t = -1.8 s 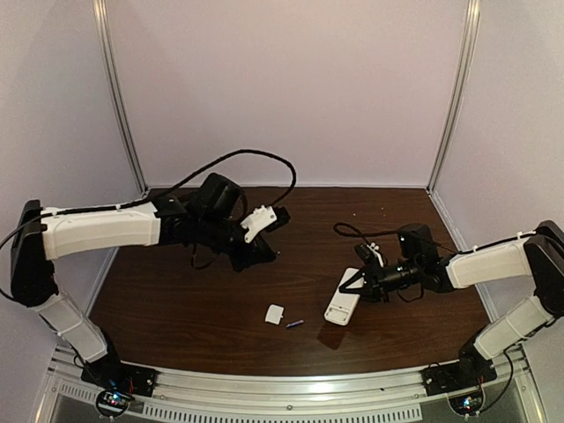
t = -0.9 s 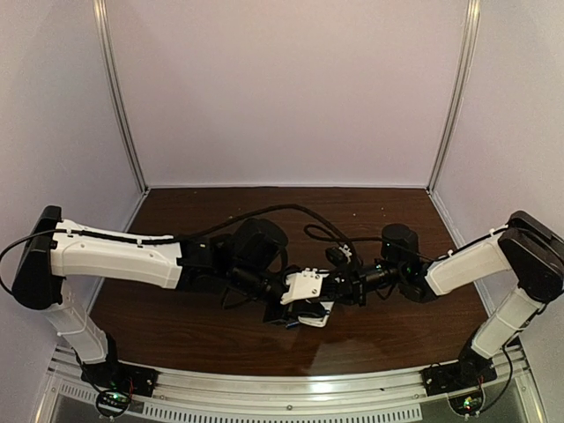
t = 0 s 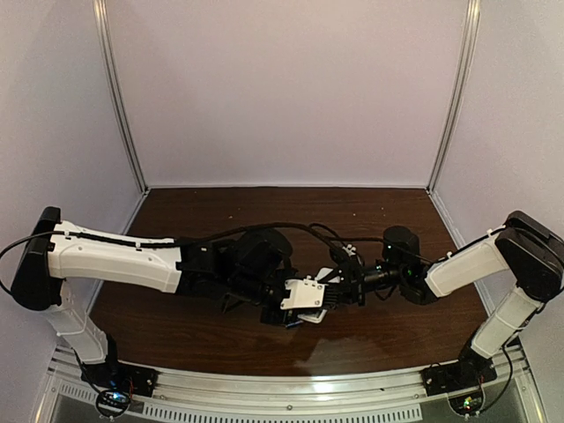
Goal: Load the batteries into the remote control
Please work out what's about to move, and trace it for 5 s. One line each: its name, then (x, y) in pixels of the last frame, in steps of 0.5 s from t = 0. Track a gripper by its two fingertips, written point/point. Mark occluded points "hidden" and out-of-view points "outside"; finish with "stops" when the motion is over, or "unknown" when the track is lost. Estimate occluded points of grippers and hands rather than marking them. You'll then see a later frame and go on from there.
robot's left gripper: (313, 306)/(313, 309) (312, 302)/(311, 304) (309, 294)/(309, 296) (303, 288)/(303, 290) (313, 303)/(312, 306) (314, 311)/(314, 314) (315, 307)/(313, 314) (315, 296)/(313, 313) (316, 293)/(312, 319) (302, 286)/(301, 321) (288, 291)/(288, 309)

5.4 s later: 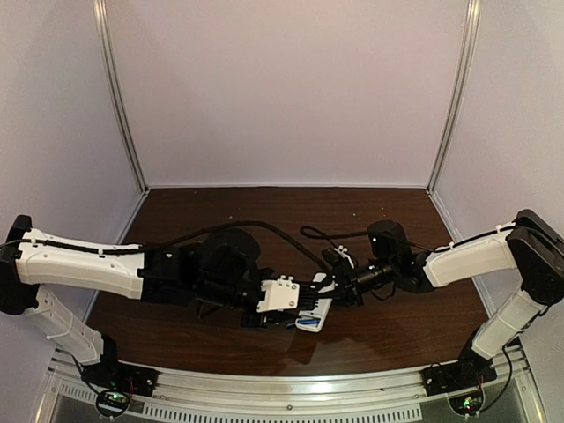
white remote control: (316, 302) (316, 285) (317, 271) (324, 258) (343, 245) (326, 254) (321, 252) (317, 246) (312, 246) (308, 247) (317, 252)
blue battery: (308, 322) (308, 307) (303, 299) (289, 294) (270, 291) (261, 290) stops
robot's left gripper: (300, 302)/(298, 317) (269, 265)/(278, 286) (262, 256)/(279, 279) (248, 254)/(269, 277) (269, 249)/(283, 273) (296, 253)/(309, 268) (311, 261)/(316, 266) (306, 259)/(306, 260) (300, 259)/(300, 259) (301, 261)/(301, 260) (280, 268)/(282, 263)
robot's right gripper: (310, 296)/(312, 300) (313, 273)/(316, 275) (312, 257)/(317, 255) (318, 255)/(323, 251) (335, 249)/(338, 249) (319, 249)/(321, 250) (311, 246)/(313, 248) (307, 227)/(308, 231) (307, 219)/(307, 224) (304, 226)/(304, 230) (305, 233)/(305, 236)

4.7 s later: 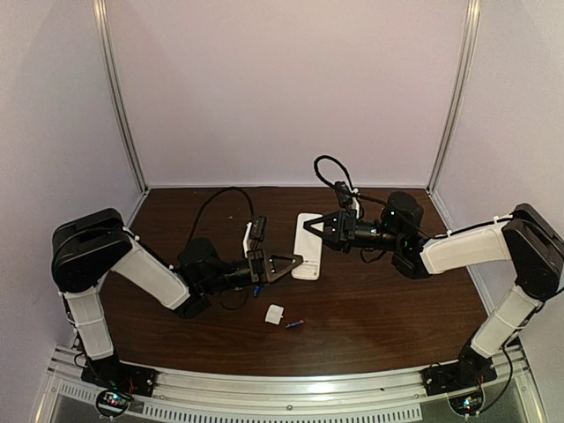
white remote control: (308, 247) (323, 256) (339, 265) (342, 267) (343, 268) (344, 269) stops
robot's left gripper: (301, 259)/(301, 258) (266, 245)/(275, 243) (237, 220)/(268, 233) (233, 256)/(254, 275) (244, 251)/(262, 269) (250, 259)/(268, 277) (249, 264)/(266, 281) (244, 265)/(259, 281) (225, 272)/(241, 288) (240, 267)/(245, 286) (259, 276)/(257, 289)
robot's right gripper: (304, 226)/(304, 229) (315, 227)/(315, 230) (332, 247)/(334, 249) (335, 252)/(337, 254) (336, 251)/(338, 253) (337, 253)/(339, 255) stops

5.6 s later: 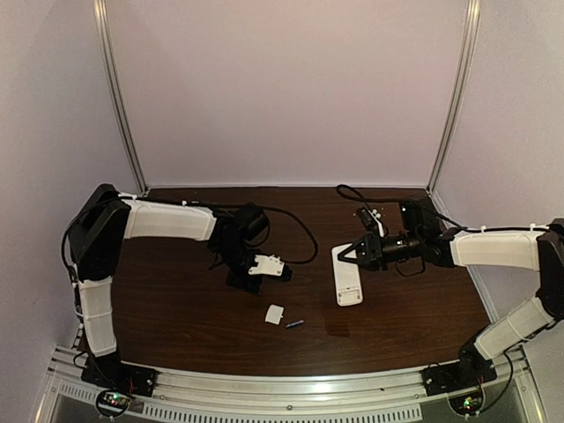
white remote control: (347, 275) (349, 280) (336, 289) (327, 288) (321, 287) (321, 288) (320, 288) stops
blue battery: (252, 290) hidden (298, 251) (308, 275) (318, 299) (320, 302) (318, 303) (318, 302) (319, 302) (317, 302) (315, 299)
robot's left gripper: (259, 285)/(257, 293) (258, 293)/(257, 294) (290, 250)/(290, 252) (337, 291)/(337, 293) (335, 291)/(336, 294) (331, 296)/(331, 299) (329, 300)/(329, 303) (324, 293)/(325, 301) (318, 285)/(321, 306) (293, 262)/(314, 295) (283, 283)/(309, 288)
robot's right gripper: (339, 257)/(341, 259) (341, 263)/(343, 266) (329, 273)/(332, 277) (317, 271)/(320, 275) (315, 271)/(317, 275) (315, 273)/(317, 278) (314, 273)/(316, 277) (315, 270)/(317, 274) (314, 273)/(316, 277) (312, 273)/(314, 277) (311, 268)/(312, 273)

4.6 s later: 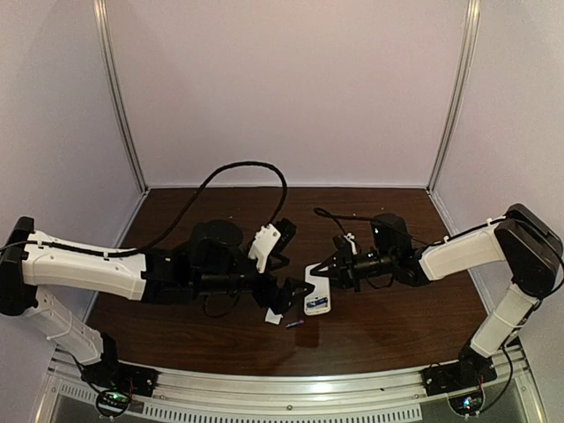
robot's left gripper: (288, 261)/(313, 287) (285, 287)/(311, 291) (300, 295)/(323, 294) (304, 293)/(324, 292) (308, 294)/(326, 293) (307, 292)/(323, 289) (308, 292)/(326, 290) (309, 293)/(325, 291) (307, 293)/(323, 293) (294, 268)/(310, 283) (296, 271)/(306, 300)

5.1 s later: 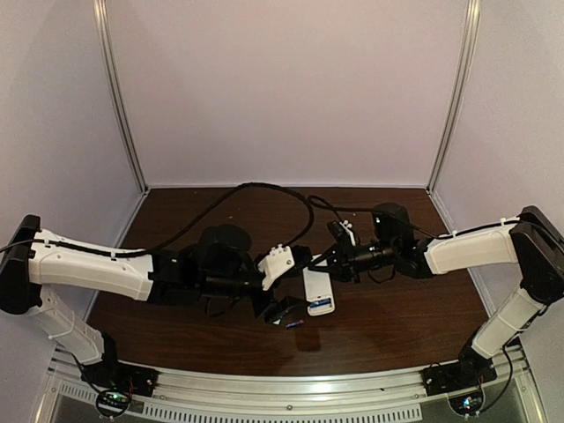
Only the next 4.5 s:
white remote control: (318, 286) (317, 289) (316, 288) (317, 285) (332, 274) (356, 263) (361, 267) (361, 267) (356, 267) (344, 272)
blue battery: (320, 303) (319, 306) (317, 305) (318, 302) (332, 291) (354, 280) (360, 284) (359, 285) (354, 284) (342, 290)
purple-blue battery: (294, 324) (294, 324) (294, 324) (294, 324) (294, 324) (294, 324) (294, 324) (296, 321) (307, 298) (316, 287)
robot's left gripper: (298, 274)/(308, 304) (308, 274)/(316, 301) (310, 282)/(316, 310) (310, 279)/(316, 307) (301, 272)/(309, 302) (295, 311)/(298, 326) (294, 317)/(297, 329) (292, 325)/(294, 330) (297, 307)/(297, 309) (306, 290)/(307, 293)
robot's right gripper: (309, 268)/(311, 271) (308, 271)/(310, 275) (308, 271)/(310, 275) (307, 269)/(309, 273) (332, 254)/(333, 258) (355, 245)/(356, 249) (360, 246)/(361, 249) (359, 248)/(360, 251) (356, 249)/(356, 252) (338, 256)/(338, 259)

